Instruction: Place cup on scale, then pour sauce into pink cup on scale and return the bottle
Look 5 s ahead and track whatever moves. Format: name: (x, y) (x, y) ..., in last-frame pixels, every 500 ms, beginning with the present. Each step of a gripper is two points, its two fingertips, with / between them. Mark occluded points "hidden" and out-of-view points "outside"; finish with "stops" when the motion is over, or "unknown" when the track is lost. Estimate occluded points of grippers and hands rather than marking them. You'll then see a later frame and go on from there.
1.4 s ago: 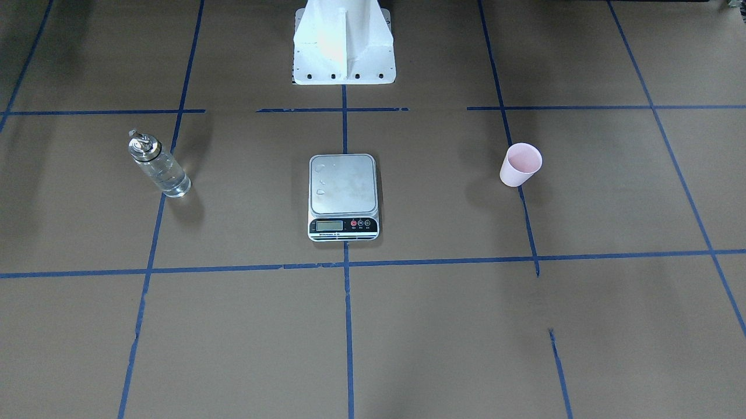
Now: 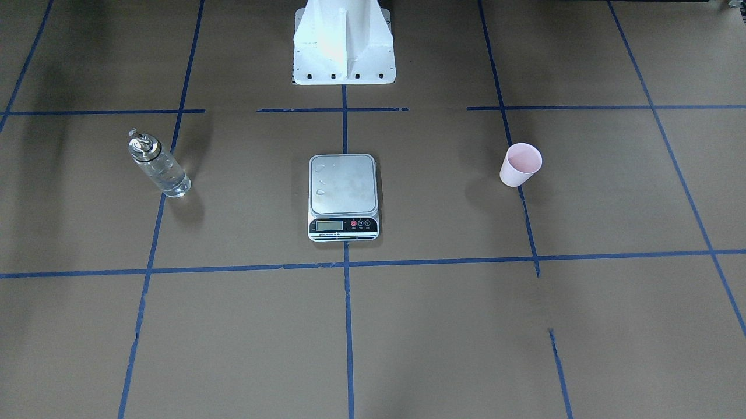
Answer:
pink cup: (520, 165) (520, 165) (520, 165) (520, 165) (520, 165) (520, 165) (520, 167) (497, 167) (444, 166) (391, 165) (369, 170)
robot's left gripper: outside outside outside/(702, 155) (667, 167)/(632, 158) (582, 167)/(555, 162) (550, 166)/(525, 162) (548, 169)/(531, 167) (536, 167)/(535, 167) (504, 171)/(503, 171) (418, 165)/(417, 165) (373, 169)/(372, 169)

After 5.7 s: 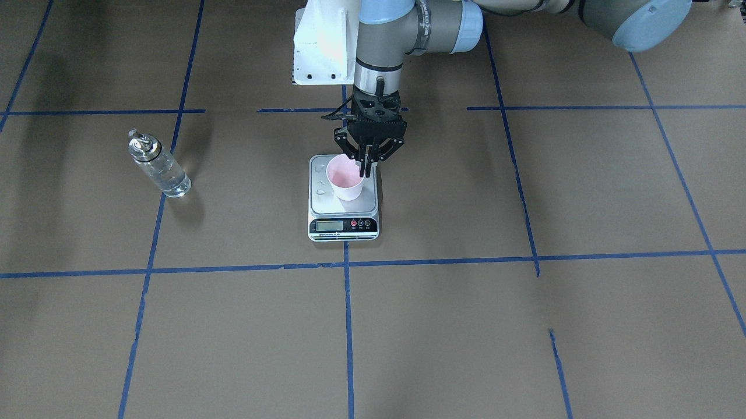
robot's left gripper: (366, 174)/(363, 174) (382, 167)/(347, 164) (431, 143)/(384, 132) (586, 161)/(531, 145) outside outside outside outside outside stops
robot's right gripper: outside outside outside (13, 163)/outside (114, 133)/(65, 145) (181, 115)/(134, 121) (171, 114)/(124, 118) (171, 140)/(126, 145) (169, 151)/(125, 155) (176, 163)/(133, 166) (182, 168)/(139, 172)

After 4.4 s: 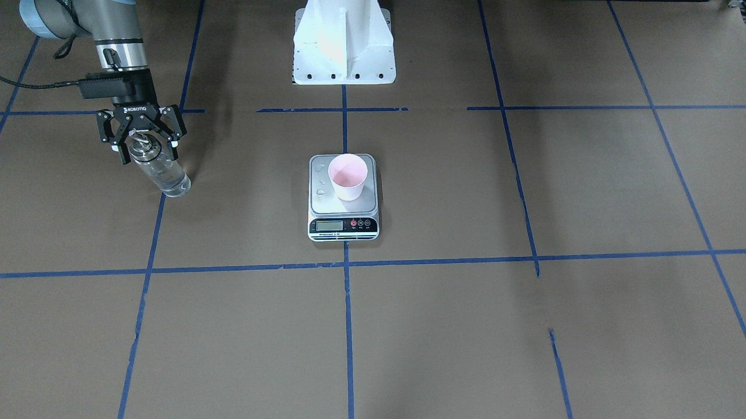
clear glass bottle with metal spout: (160, 165) (160, 165) (159, 166) (158, 166) (164, 165) (181, 167) (213, 174) (243, 180) (254, 182) (265, 185) (263, 185)
robot's right gripper: (176, 162)/(132, 165) (181, 167)/(137, 171) (186, 173)/(143, 176) (180, 178)/(149, 180) (183, 174)/(151, 178) (196, 180)/(161, 185) (218, 193)/(181, 197) (256, 196)/(224, 195) (279, 199)/(257, 194) (269, 199)/(255, 191) (257, 201)/(249, 190)

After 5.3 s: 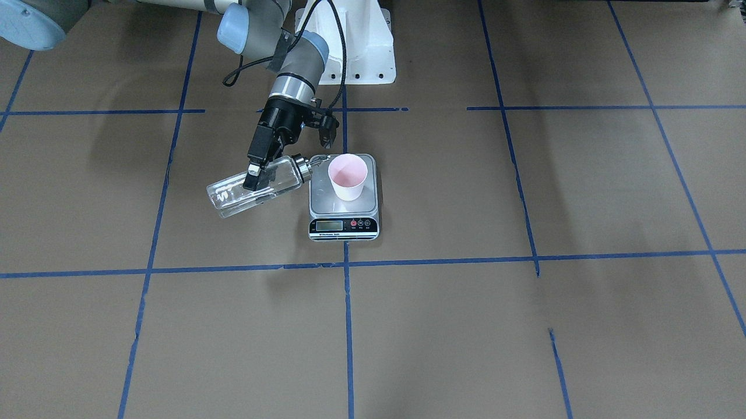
clear glass bottle with metal spout: (261, 185) (260, 185) (260, 185) (260, 185) (260, 185) (260, 185) (260, 185) (264, 184) (270, 183) (277, 182) (285, 170)
robot's right gripper: (255, 201)/(250, 189) (254, 201)/(251, 189) (254, 201)/(251, 189) (254, 201)/(251, 189) (254, 201)/(252, 188) (255, 201)/(252, 188) (254, 201)/(252, 188) (254, 201)/(252, 188) (257, 200)/(254, 187) (276, 199)/(261, 188) (295, 190)/(268, 184)

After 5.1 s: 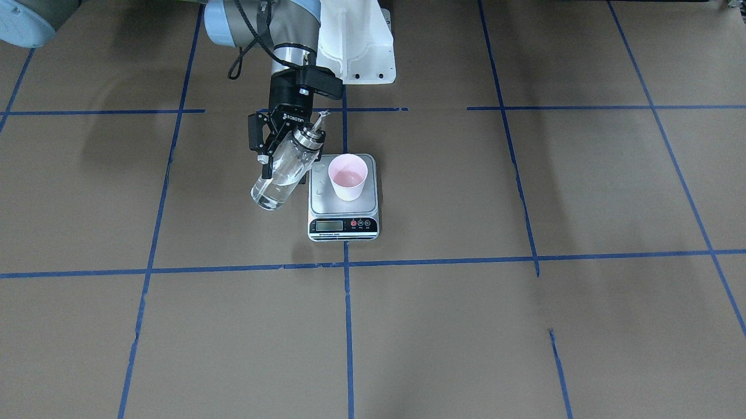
clear glass bottle with metal spout: (288, 166) (270, 164) (243, 162) (197, 165) (160, 168) stops
robot's right gripper: (298, 184)/(268, 179) (288, 180)/(253, 179) (256, 180)/(221, 179) (218, 181)/(186, 181) (181, 183)/(149, 182) (180, 184)/(149, 183) (183, 184)/(152, 183) (182, 185)/(152, 184) (184, 185)/(153, 184) (190, 181)/(146, 180) (189, 181)/(146, 179)

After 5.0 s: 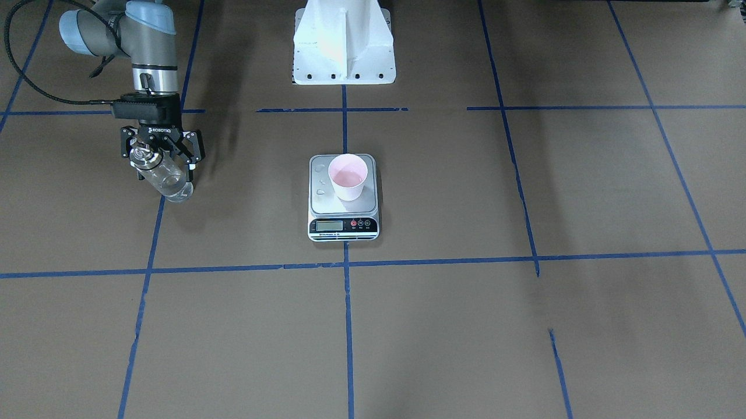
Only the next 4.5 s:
robot's right gripper: (189, 181)/(146, 179) (198, 171)/(156, 170) (190, 152)/(148, 152) (155, 140)/(111, 142) (80, 167)/(32, 173) outside outside outside outside outside

